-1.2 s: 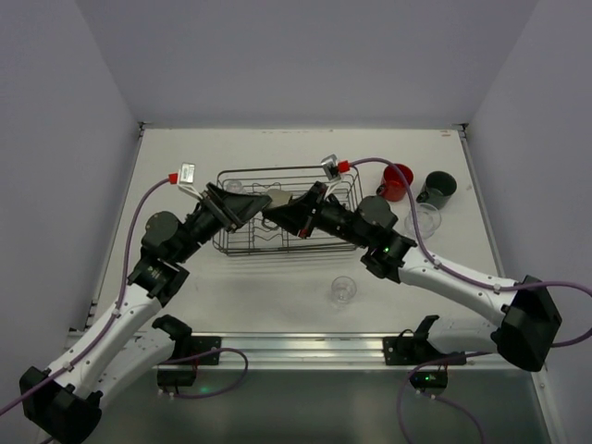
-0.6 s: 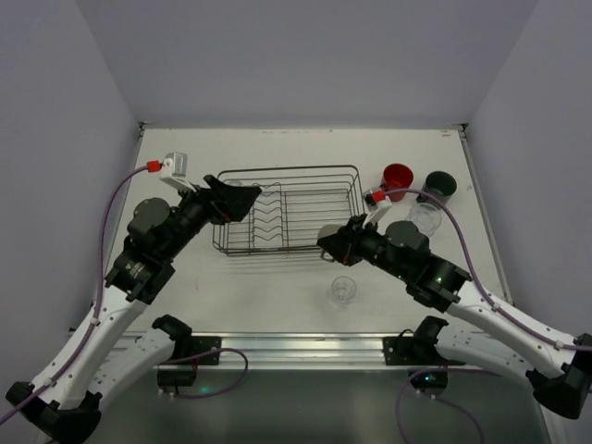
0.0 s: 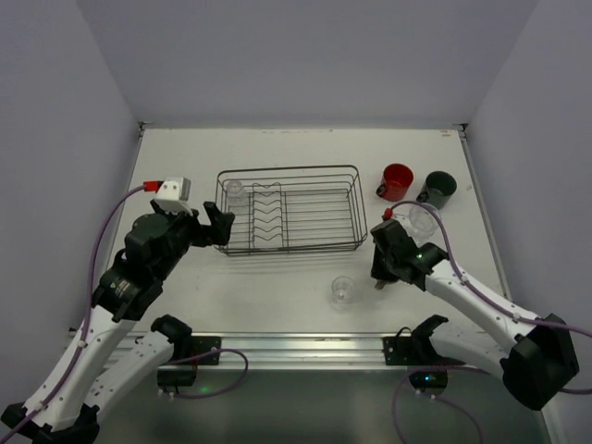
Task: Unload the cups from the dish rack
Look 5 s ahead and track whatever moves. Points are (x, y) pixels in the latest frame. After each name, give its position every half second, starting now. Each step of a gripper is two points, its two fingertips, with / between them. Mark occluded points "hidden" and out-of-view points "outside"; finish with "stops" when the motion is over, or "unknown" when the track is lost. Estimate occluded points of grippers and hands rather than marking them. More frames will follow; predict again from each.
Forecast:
small clear glass: (235, 190) (232, 189) (229, 189) hidden hidden hidden (241, 172) (278, 204) (278, 205) (285, 210) (342, 255)
robot's left gripper: (200, 212)/(233, 215) (203, 221)/(236, 225) (221, 205)/(251, 205) (225, 189)/(250, 186) (216, 189)/(239, 184) (223, 185)/(238, 182) (225, 165)/(240, 161) (261, 198)/(267, 196) (263, 199)/(267, 199) (261, 199)/(268, 200) (207, 194)/(239, 198)
robot's right gripper: (374, 271)/(376, 272) (364, 271)/(376, 273) (363, 248)/(379, 251) (368, 251)/(376, 251) (365, 256)/(372, 255) (362, 258)/(369, 257) (341, 244)/(349, 241) (292, 232)/(298, 227) (283, 218)/(288, 213) (280, 213)/(280, 213) (337, 256)/(338, 255)

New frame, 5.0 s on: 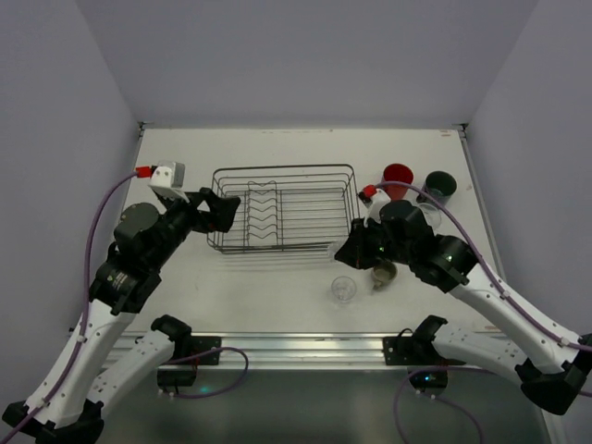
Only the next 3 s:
small clear glass: (341, 252) (348, 279) (346, 285) stops
robot's left gripper: (207, 194)/(239, 198) (193, 217)/(227, 221) (193, 218)/(227, 223) (193, 218)/(227, 223) (193, 218)/(227, 223) (193, 218)/(226, 223) (176, 186)/(212, 192)
robot's right gripper: (337, 256)/(338, 256) (348, 288)/(350, 288) (342, 291)/(343, 290) (338, 289)/(339, 289) (333, 290)/(339, 287) (323, 283)/(342, 274) (399, 238)/(420, 222)

